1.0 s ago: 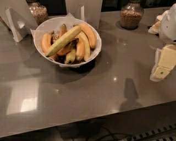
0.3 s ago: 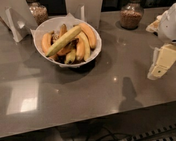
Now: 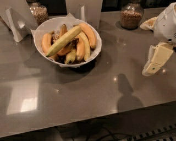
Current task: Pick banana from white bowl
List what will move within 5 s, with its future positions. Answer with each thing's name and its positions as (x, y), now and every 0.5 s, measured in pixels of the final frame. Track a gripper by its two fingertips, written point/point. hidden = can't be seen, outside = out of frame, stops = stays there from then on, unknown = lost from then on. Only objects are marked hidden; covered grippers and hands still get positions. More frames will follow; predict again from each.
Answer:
long yellow-green banana: (64, 41) (64, 41) (64, 41) (64, 41) (64, 41) (64, 41) (64, 41) (64, 41) (64, 41) (62, 41) (60, 41)
robot gripper: (141, 27)/(144, 74) (125, 22)/(132, 70) (112, 19)/(124, 68) (104, 18)/(119, 66) (92, 15)/(110, 61) (83, 11)/(103, 54) (75, 8)/(97, 51) (68, 6)/(91, 49) (61, 5)/(86, 47) (60, 14)/(79, 45) (60, 24)/(72, 43)

